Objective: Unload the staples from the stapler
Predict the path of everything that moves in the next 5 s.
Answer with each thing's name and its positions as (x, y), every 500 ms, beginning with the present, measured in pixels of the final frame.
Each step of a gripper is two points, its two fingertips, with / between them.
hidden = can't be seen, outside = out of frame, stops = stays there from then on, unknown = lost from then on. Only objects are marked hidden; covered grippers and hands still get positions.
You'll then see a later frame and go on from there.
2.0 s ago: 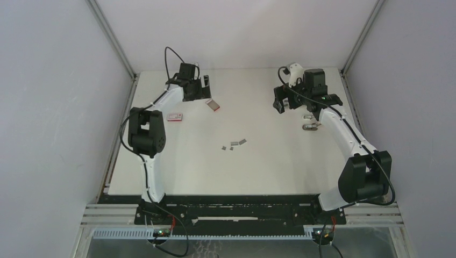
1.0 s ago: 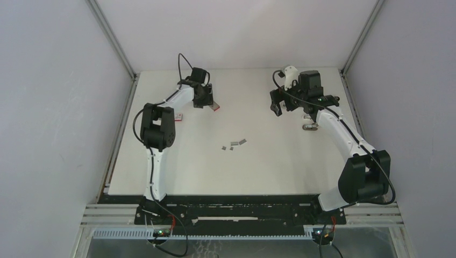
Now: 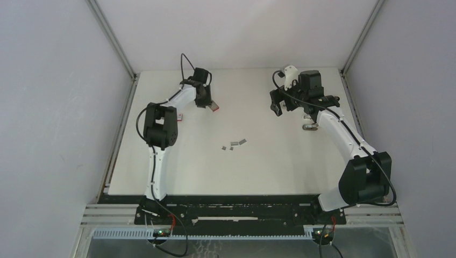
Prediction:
small cardboard staple box tray: (212, 105) (212, 106) (213, 106) (225, 111) (234, 118) (237, 130) (237, 128) stops
robot's left gripper: (206, 107)/(210, 106) (209, 107)/(209, 107) (211, 106)/(211, 106) (221, 104)/(221, 104) (238, 118)/(238, 118) (238, 128)/(238, 128) (238, 129)/(238, 129) (236, 123)/(236, 123) (234, 116)/(237, 119) (204, 96)/(218, 106) (170, 127)/(186, 136)
robot's right gripper: (271, 108)/(288, 97) (271, 108)/(288, 97) (271, 107)/(288, 97) (272, 107)/(288, 96) (273, 110)/(289, 98) (272, 110)/(287, 96) (270, 111)/(284, 97) (270, 112)/(283, 97) (265, 122)/(275, 104) (253, 140)/(255, 119) (243, 133)/(241, 115)

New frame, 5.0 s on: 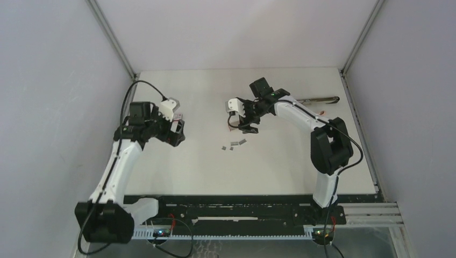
silver staple strip: (242, 141) (242, 141) (242, 141) (242, 141) (242, 141) (242, 141) (241, 138) (237, 135) stops
robot's left gripper: (168, 128)/(185, 137) (167, 141)/(183, 153) (166, 140)/(183, 151) (166, 140)/(182, 151) stops
robot's right gripper: (243, 133)/(240, 116) (243, 138)/(241, 127) (240, 140)/(239, 134) (241, 141)/(239, 135) (241, 141)/(240, 136) (242, 141)/(241, 139) (241, 140)/(241, 140) (235, 131)/(235, 131) (234, 127)/(234, 126) (235, 130)/(237, 127) (237, 133)/(238, 129)

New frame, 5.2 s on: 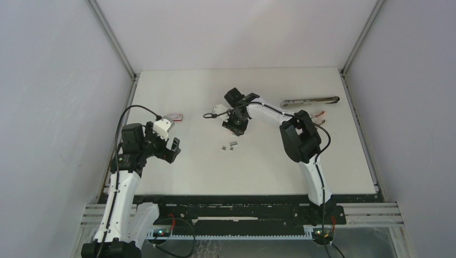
silver staple strip: (233, 143) (233, 143) (233, 143) (233, 143) (233, 143) (233, 143) (231, 141) (229, 132) (235, 124) stops
robot's right gripper: (237, 135)/(238, 132) (234, 142)/(234, 138) (233, 143)/(233, 139) (233, 142)/(233, 139) (233, 143)/(233, 140) (233, 144)/(233, 142) (232, 142)/(232, 142) (228, 129)/(228, 129) (232, 124)/(233, 124) (234, 120)/(235, 120) (235, 120)/(235, 120)

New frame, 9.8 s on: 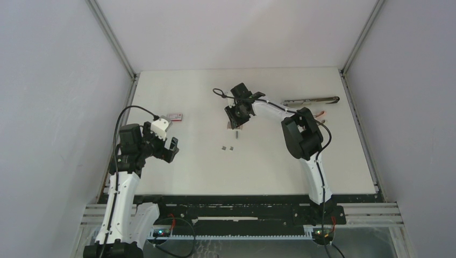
robot's right gripper: (234, 128)/(237, 126) (232, 128)/(237, 126) (233, 127)/(237, 124) (232, 128)/(236, 126) (233, 128)/(236, 126) (232, 128)/(235, 126) (231, 128)/(237, 125) (232, 134)/(239, 129) (233, 141)/(241, 136) (232, 138)/(240, 134) (232, 132)/(241, 128)

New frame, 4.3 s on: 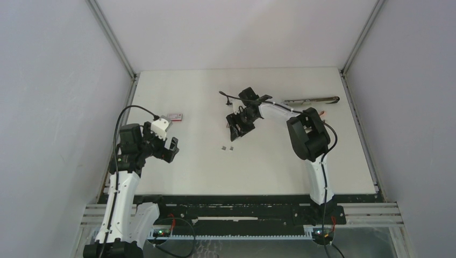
robot's right gripper: (232, 140)/(240, 136) (233, 134)/(242, 130) (233, 129)/(241, 125) (232, 127)/(241, 118) (225, 130)/(234, 119) (227, 131)/(235, 121) stops

